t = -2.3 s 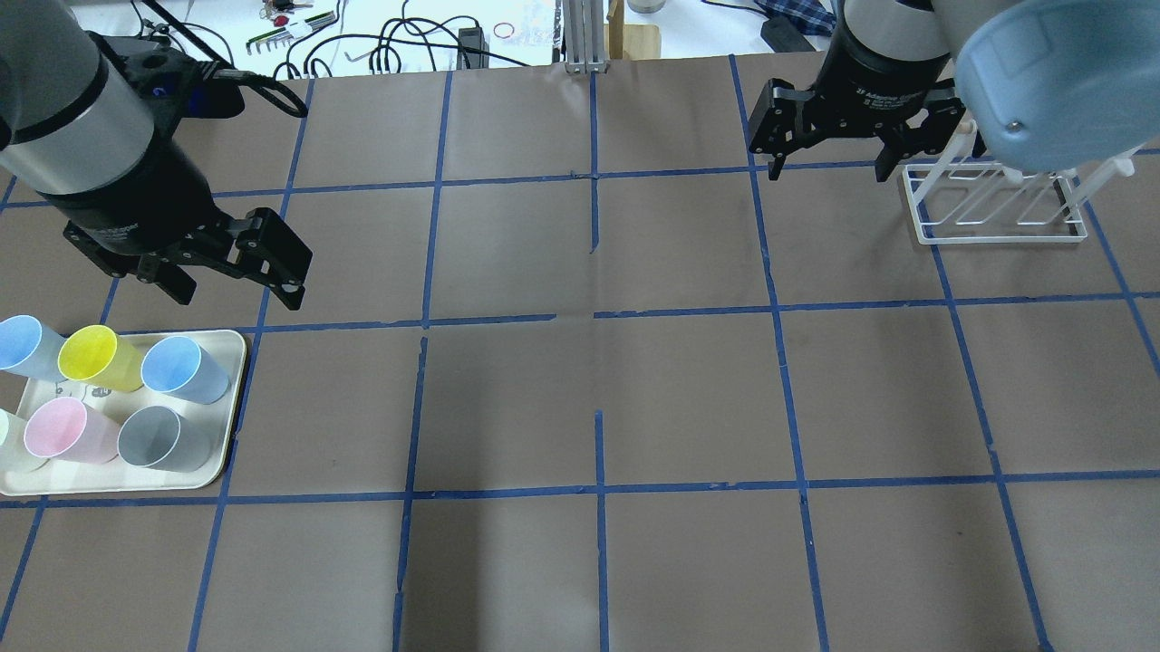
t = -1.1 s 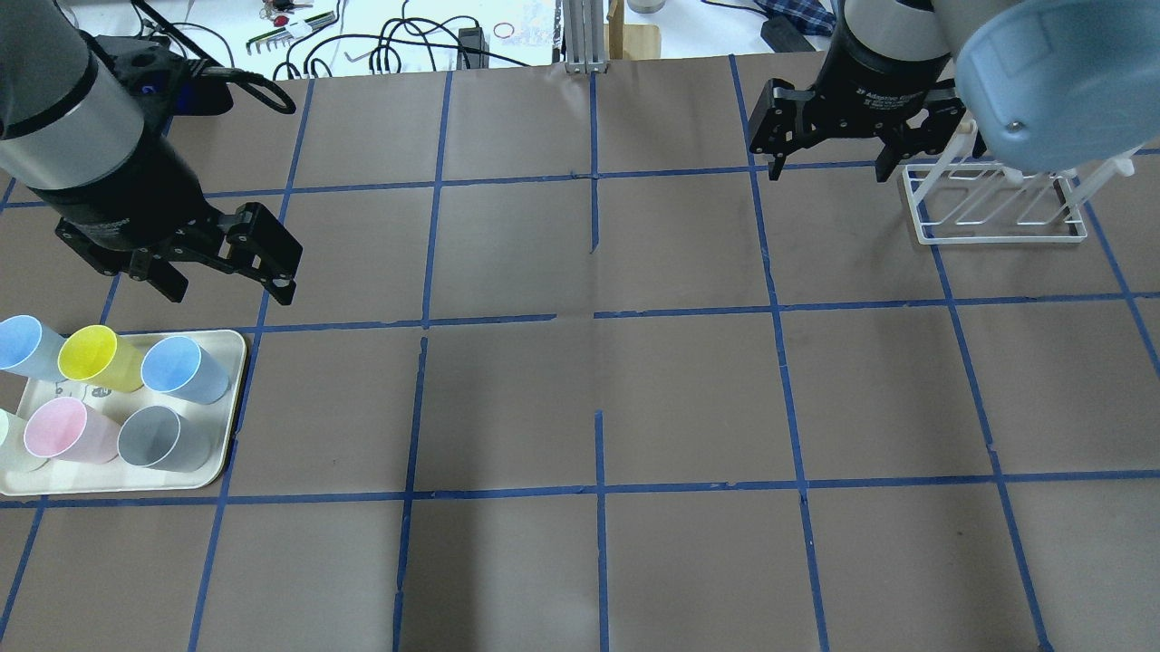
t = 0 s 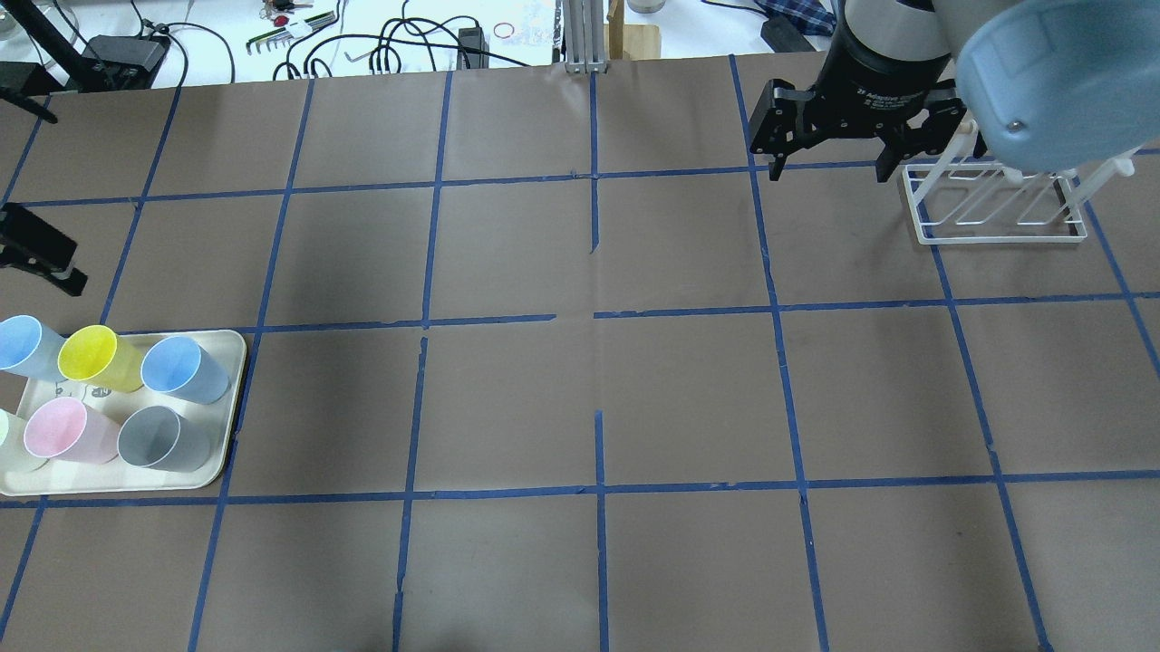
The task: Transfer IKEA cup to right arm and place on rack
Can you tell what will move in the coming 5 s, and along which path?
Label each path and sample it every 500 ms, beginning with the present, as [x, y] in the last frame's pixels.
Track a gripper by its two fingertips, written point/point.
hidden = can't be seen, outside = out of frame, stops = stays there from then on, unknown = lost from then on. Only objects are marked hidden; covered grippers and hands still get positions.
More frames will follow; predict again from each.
white plastic cup: [5, 442] [5, 442] [5, 442] [5, 442] [5, 442] [5, 442] [5, 442] [5, 443] [2, 428] [13, 363] [82, 285]
robot's left gripper: outside/[79, 287] outside outside outside outside outside outside outside outside outside [25, 284]/[26, 283]
robot's right gripper: [779, 172]/[876, 174] [779, 172]/[876, 174] [779, 172]/[876, 174] [782, 171]/[879, 173] [839, 155]/[937, 160] [978, 147]/[1086, 158] [1053, 146]/outside [1003, 125]/[1087, 173] [904, 109]/[952, 180] [819, 94]/[847, 174] [723, 3]/[730, 105]

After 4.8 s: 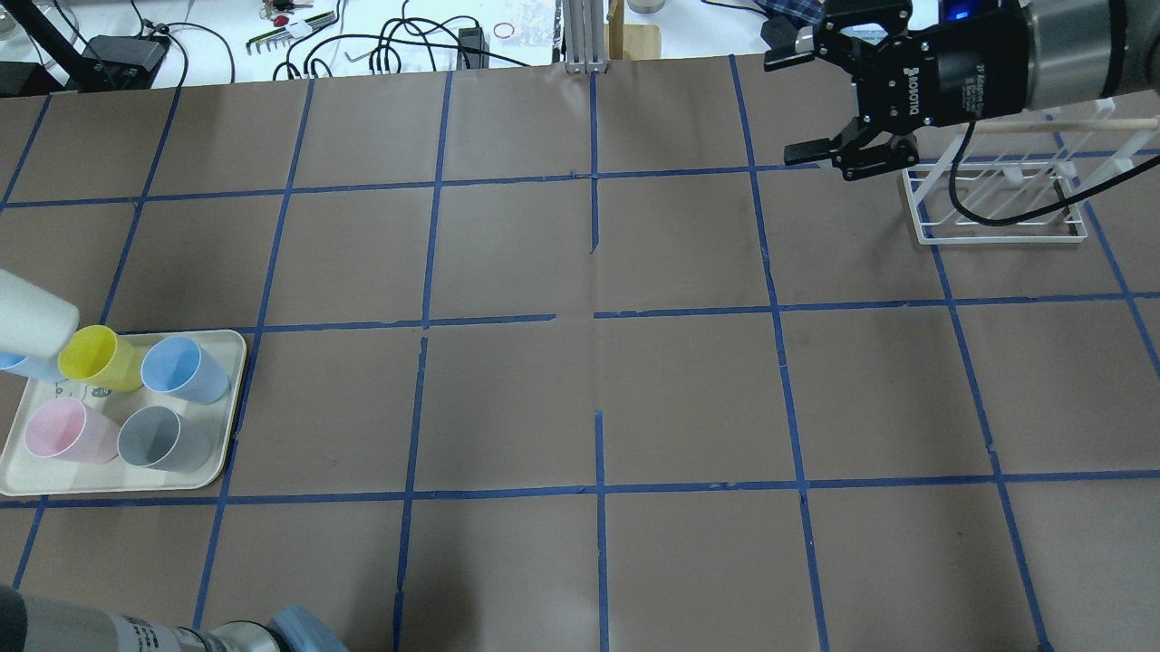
white plastic cup: [25, 313] [157, 246] [272, 212] [354, 184] [400, 142] [439, 107] [456, 109] [466, 109] stops
robot's left gripper: outside [114, 247]/[114, 245] [237, 244]/[238, 242] [335, 216]/[335, 214] [375, 193]/[375, 191] [415, 150]/[414, 147] [434, 154]/[434, 151] [442, 156]/[441, 153] [442, 156]/[441, 153] [442, 155]/[441, 152] [438, 179]/[429, 117]
robot's right gripper: [762, 60]/[781, 148] outside/[647, 71] outside/[543, 74] outside/[536, 89] outside/[542, 107] [539, 2]/[546, 119] [495, 20]/[509, 137] [481, 28]/[499, 144] [478, 34]/[495, 141] [472, 48]/[485, 127] [476, 43]/[488, 122]

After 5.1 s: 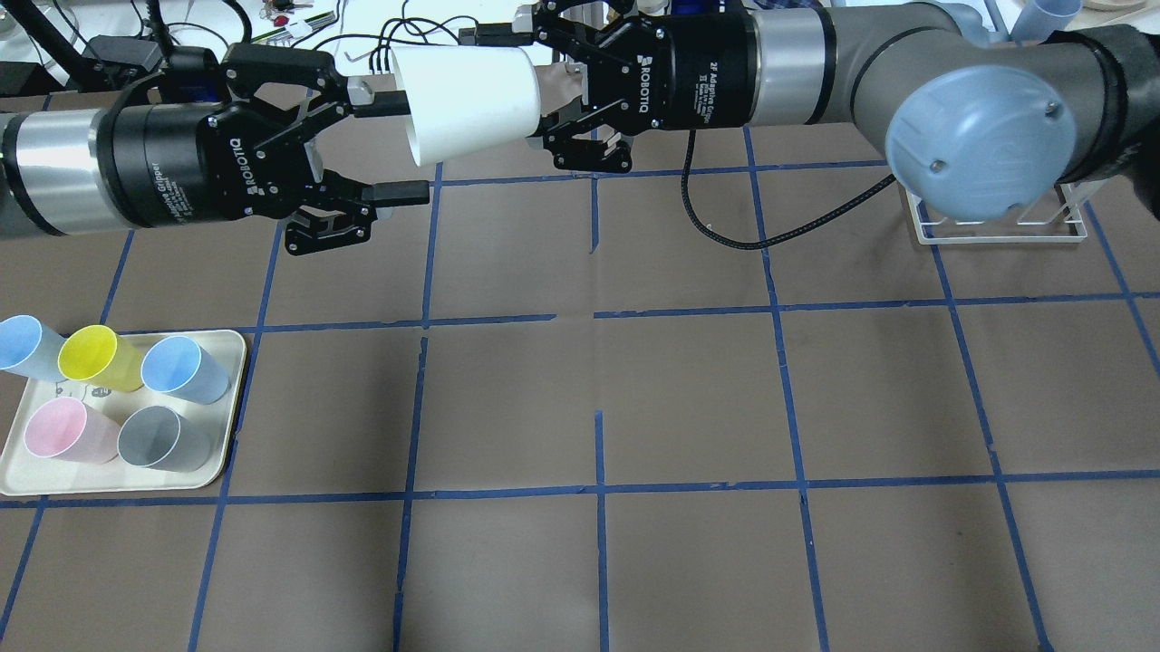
white plastic cup: [469, 101] [500, 92] [588, 174] [733, 210] [936, 169] [1013, 140] [1020, 150] [1017, 152] [1003, 171] [996, 199] [991, 199]
robot's left gripper: [434, 182]/[423, 109] [393, 234]/[402, 142] [305, 275]/[358, 219] [238, 286]/[321, 272] [264, 328]/[348, 324] [238, 339]/[327, 340] [232, 325]/[325, 328] [254, 328]/[348, 335] [227, 317]/[325, 322] [226, 329]/[322, 333] [232, 303]/[326, 306]
robot's right gripper: [477, 41]/[489, 121] [506, 28]/[521, 106] [571, 116]/[607, 165] [716, 177]/[765, 191] [916, 138]/[968, 132] [994, 112]/[1052, 99] [997, 127]/[1052, 116] [995, 129]/[1049, 118] [981, 131]/[1041, 119] [977, 115]/[1057, 99] [882, 130]/[962, 107]

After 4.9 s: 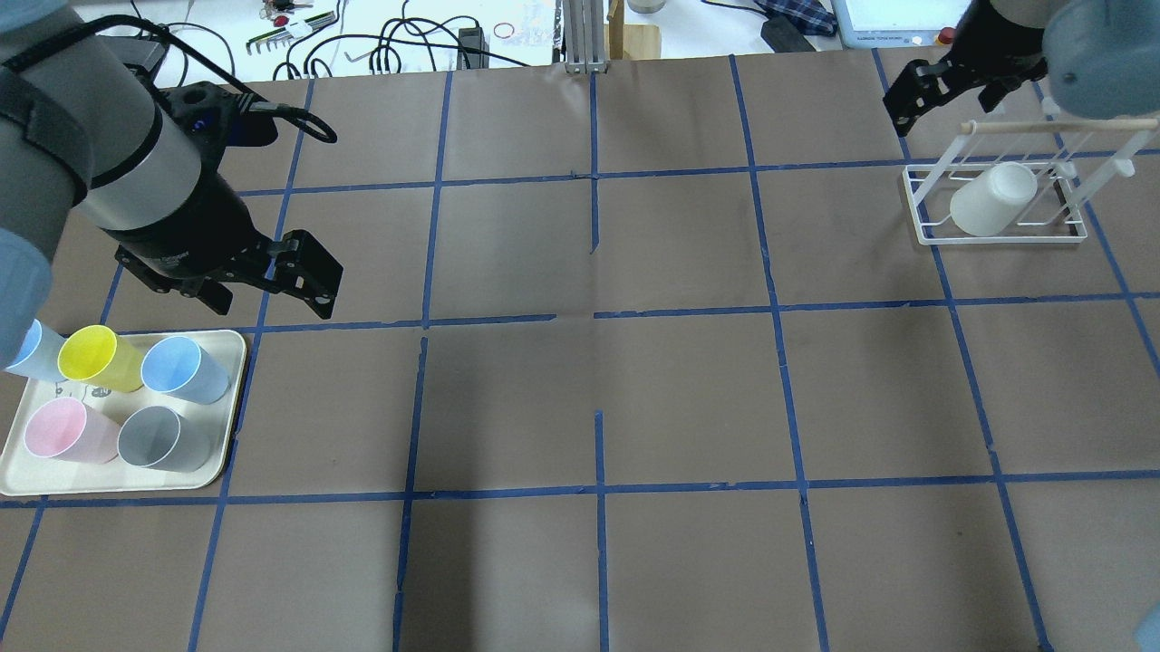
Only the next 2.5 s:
robot's left gripper: [231, 307]/[325, 310] [239, 284]/[331, 286] [244, 278]/[335, 279] [254, 261]/[343, 261] stops
robot's right gripper: [902, 127]/[982, 105] [778, 157]/[865, 136] [738, 193]/[831, 176] [762, 191]/[860, 174] [810, 172]/[914, 162] [810, 170]/[917, 172]

